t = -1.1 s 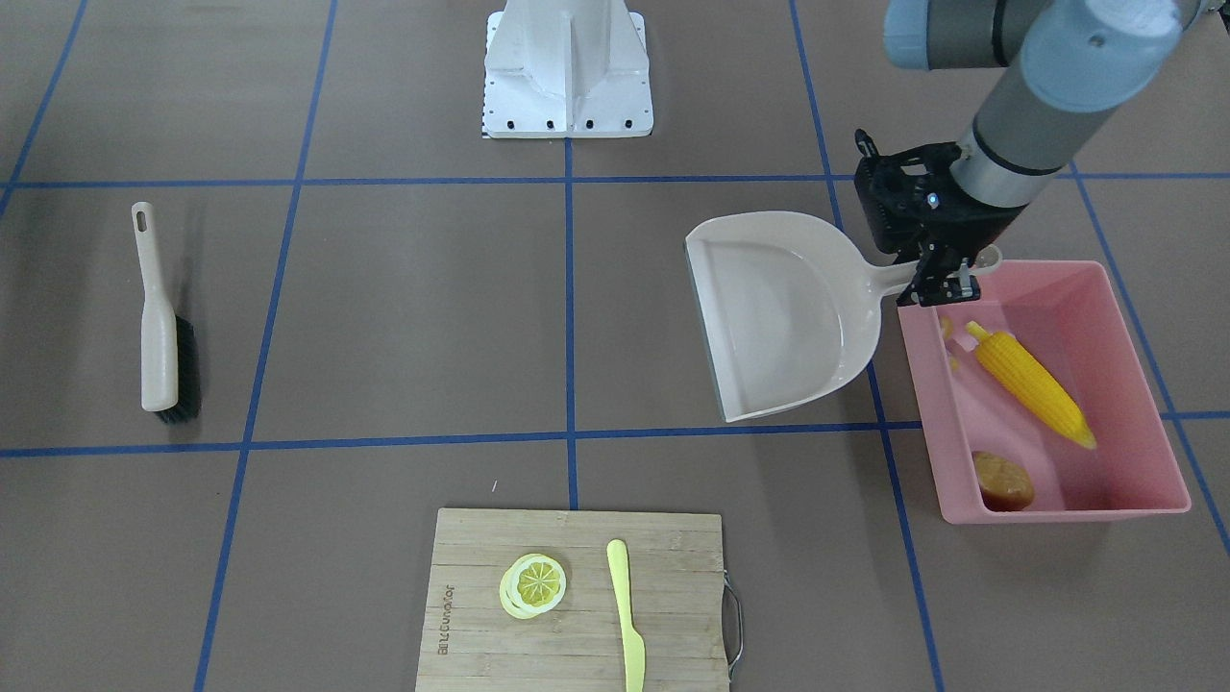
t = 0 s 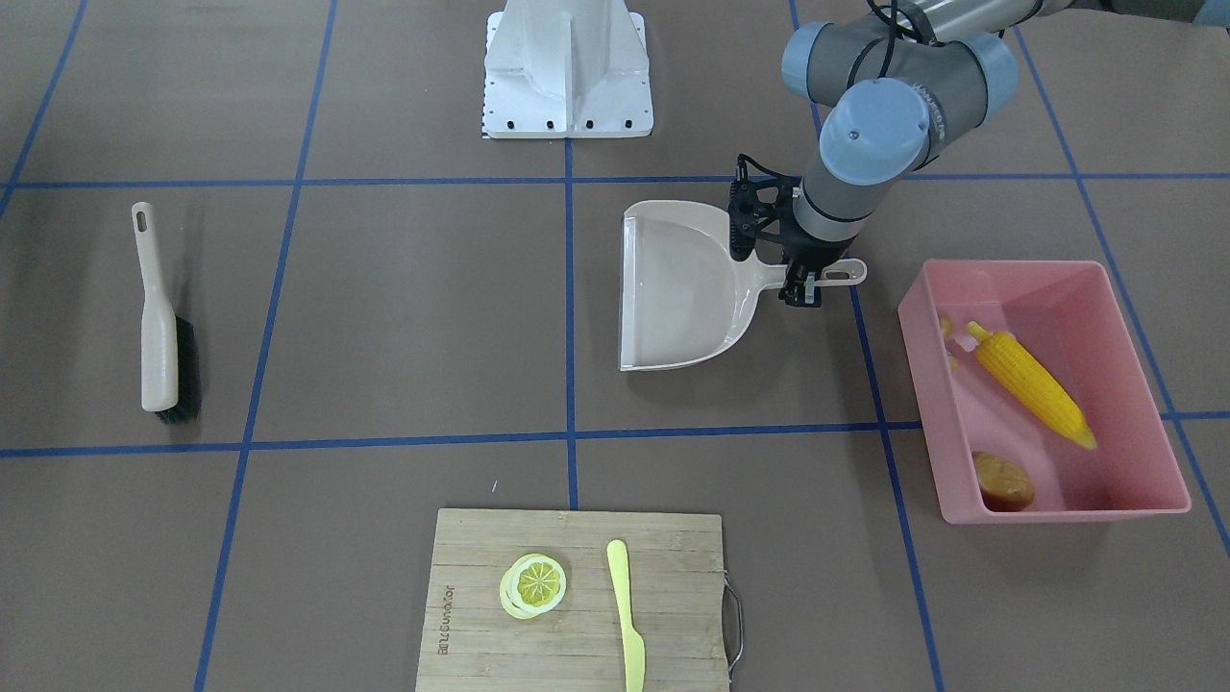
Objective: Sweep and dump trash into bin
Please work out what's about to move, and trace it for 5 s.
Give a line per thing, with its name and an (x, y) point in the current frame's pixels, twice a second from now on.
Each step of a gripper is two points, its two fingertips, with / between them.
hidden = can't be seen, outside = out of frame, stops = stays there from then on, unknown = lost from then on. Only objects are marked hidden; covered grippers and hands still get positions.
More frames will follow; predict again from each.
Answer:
white dustpan: (700, 283) (697, 294) (696, 303) (697, 310) (699, 314) stops
robot's left gripper: (787, 298)/(787, 276) (784, 308)/(783, 286) (783, 316)/(781, 294) (783, 322)/(781, 300) (788, 338)/(782, 287) (818, 353)/(797, 291) (948, 391)/(884, 333) (1160, 392)/(1050, 367) outside/(1194, 334) outside outside

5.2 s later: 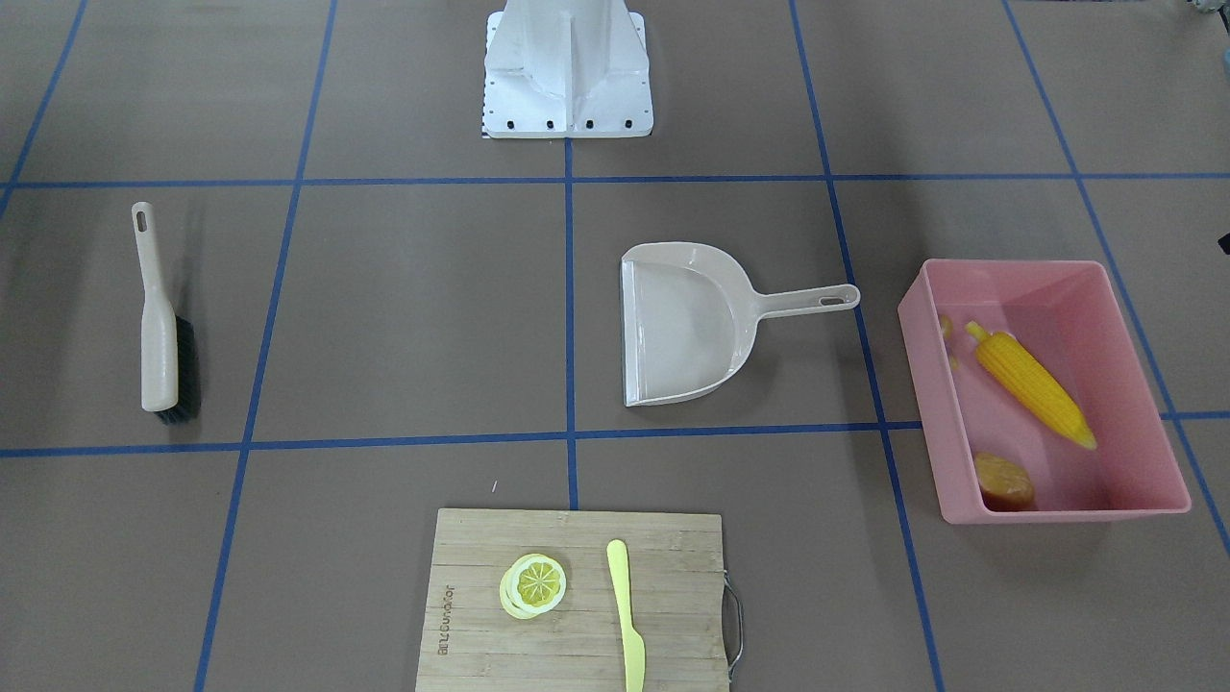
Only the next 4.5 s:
robot's left gripper: outside/(1228, 249) outside outside outside outside stops

